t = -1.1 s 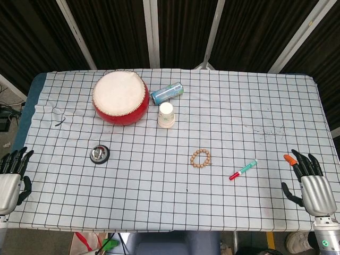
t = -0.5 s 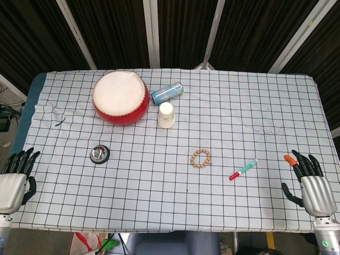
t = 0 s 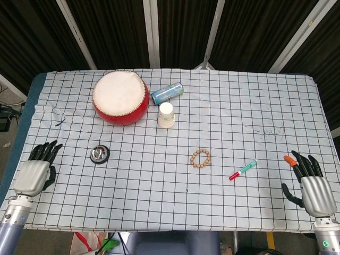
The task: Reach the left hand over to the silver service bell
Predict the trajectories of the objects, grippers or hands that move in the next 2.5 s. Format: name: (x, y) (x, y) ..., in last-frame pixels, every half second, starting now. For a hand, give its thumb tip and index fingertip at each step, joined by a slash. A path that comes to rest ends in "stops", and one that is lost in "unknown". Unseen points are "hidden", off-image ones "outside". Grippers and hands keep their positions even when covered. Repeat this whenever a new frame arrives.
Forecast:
left robot hand: (53, 167)/(62, 145) (83, 157)/(92, 139) (98, 154)/(106, 141) (102, 154)/(109, 142) (99, 152)/(105, 139) (76, 152)/(86, 130)

